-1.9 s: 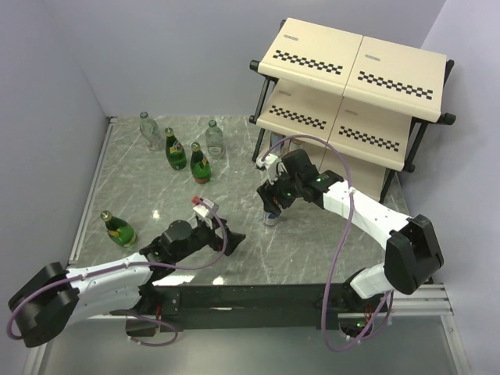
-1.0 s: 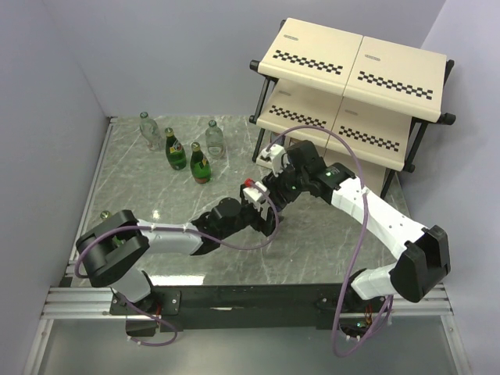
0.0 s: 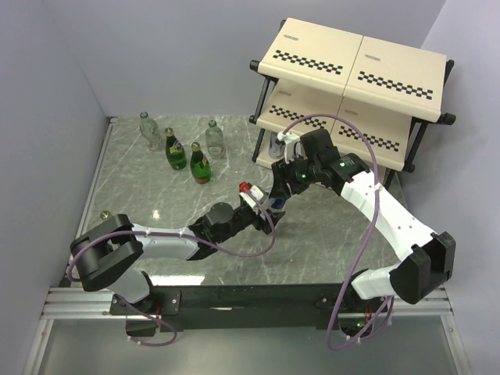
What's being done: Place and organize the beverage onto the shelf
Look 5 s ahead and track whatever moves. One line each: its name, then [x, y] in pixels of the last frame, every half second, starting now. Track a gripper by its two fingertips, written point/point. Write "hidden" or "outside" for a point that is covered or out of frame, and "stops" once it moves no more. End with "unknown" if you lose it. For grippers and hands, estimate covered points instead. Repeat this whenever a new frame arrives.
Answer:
blue and silver can: [277, 202] [277, 201] hidden hidden hidden [261, 189] [263, 182] [264, 176] stops
robot's left gripper: [268, 194]/[285, 212] [273, 190]/[287, 206] [274, 192]/[288, 206] [278, 192]/[288, 204] [276, 198]/[286, 209] [260, 193]/[271, 201] [263, 176]/[274, 180] [266, 172]/[276, 175] [267, 172]/[277, 174] [266, 172]/[276, 175] [262, 171]/[274, 174]
robot's right gripper: [272, 195]/[283, 187] [270, 196]/[282, 189] [272, 195]/[283, 188] [272, 195]/[284, 187] [276, 189]/[293, 177] [286, 208]/[298, 188] [272, 209]/[284, 188] [261, 198]/[276, 179] [260, 193]/[270, 181] stops

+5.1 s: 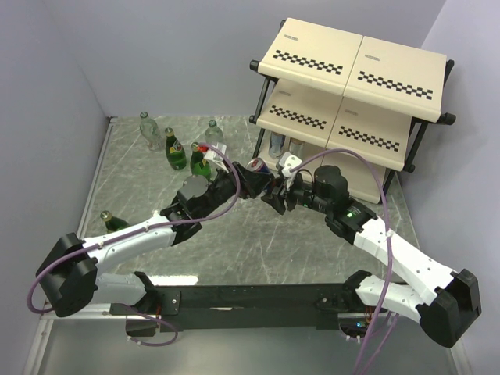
blue and silver can: [264, 177] [264, 180] [267, 187] [294, 190] [304, 181] [311, 170] [316, 162] stops
robot's left gripper: [262, 172]/[272, 175] [261, 174]/[272, 177] [261, 178]/[273, 182] [291, 183]/[303, 190] [311, 168]/[323, 176] [312, 160]/[324, 167] [312, 156]/[325, 163] [311, 152]/[324, 158] stops
robot's right gripper: [262, 196]/[271, 181] [262, 198]/[278, 175] [307, 176]/[329, 155] [326, 167]/[354, 153] [339, 159]/[370, 152] stops

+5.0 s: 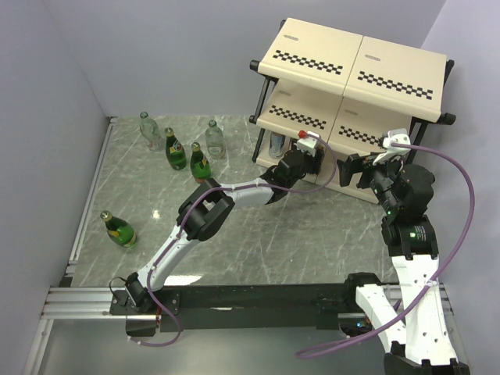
clear glass bottle: [215, 141] [215, 141] [215, 141] [215, 141] [215, 141] [215, 141] [215, 141] [215, 141] [215, 141] [218, 144] [228, 159]
robot's left gripper: [309, 149]/[323, 156] [308, 148]/[325, 156] [303, 153]/[323, 163] [258, 172]/[282, 185] [201, 172]/[230, 185] [163, 179]/[195, 187] [161, 178]/[193, 185] stops
robot's right gripper: [340, 159]/[370, 153] [340, 159]/[370, 153] [339, 159]/[370, 153] [321, 179]/[344, 161] [280, 206]/[288, 184] [227, 165]/[238, 149] [206, 140]/[224, 130] [201, 129]/[219, 123] [205, 124]/[218, 120] [208, 125]/[214, 123] [219, 141]/[226, 138]

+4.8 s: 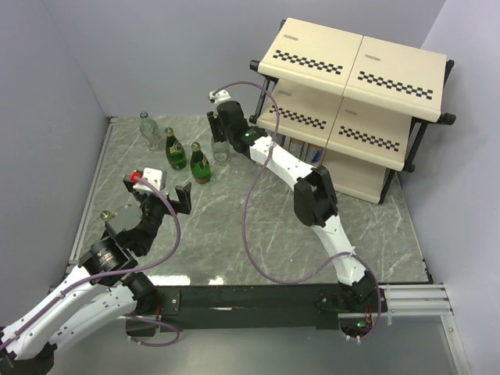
clear glass bottle: [220, 145] [238, 175] [254, 194] [263, 198] [272, 203] [277, 206] [277, 206] hidden hidden hidden hidden
robot's left gripper: [158, 175]/[190, 182] [159, 177]/[191, 184] [186, 176]/[213, 187] [225, 189]/[245, 201] [239, 205]/[257, 219] [254, 205]/[273, 219] [261, 202]/[283, 214] [267, 200]/[288, 211] [270, 200]/[286, 209] [271, 201]/[286, 212] [265, 194]/[280, 206]
robot's right gripper: [213, 131]/[219, 129] [228, 159]/[234, 156] [257, 186]/[264, 182] [267, 191]/[274, 187] [263, 190]/[278, 180] [284, 177]/[301, 166] [305, 183]/[322, 171] [307, 187]/[323, 175] stops

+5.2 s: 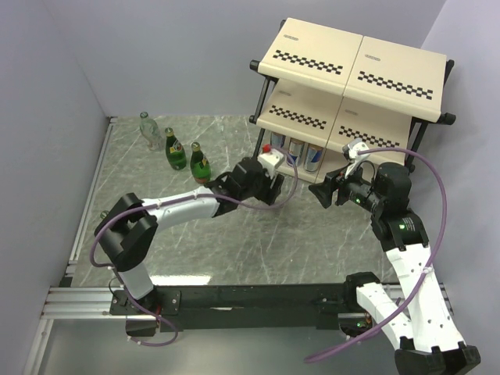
clear glass bottle: hidden hidden [277, 121] [280, 112] [283, 108] [285, 106] stops
robot's left gripper: [265, 180]/[280, 191] [264, 129]/[280, 139] [269, 117]/[285, 126] [272, 108]/[288, 118] [274, 104]/[291, 113] [275, 99]/[292, 108] stops

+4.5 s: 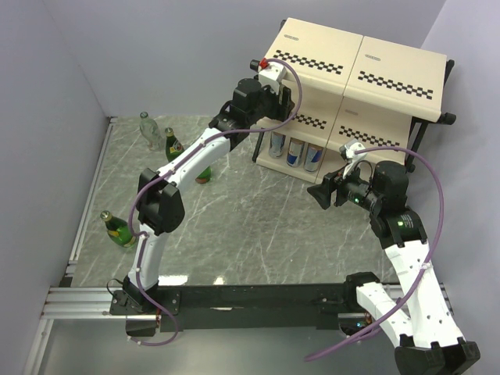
robot's left gripper: [276, 96]/[293, 104] [276, 96]/[293, 104] [277, 96]/[294, 104] [277, 96]/[294, 104] [276, 96]/[294, 104] [278, 91]/[296, 98] [278, 90]/[296, 98] [278, 90]/[296, 98] [279, 90]/[298, 98] [281, 89]/[299, 97] [261, 96]/[282, 107]

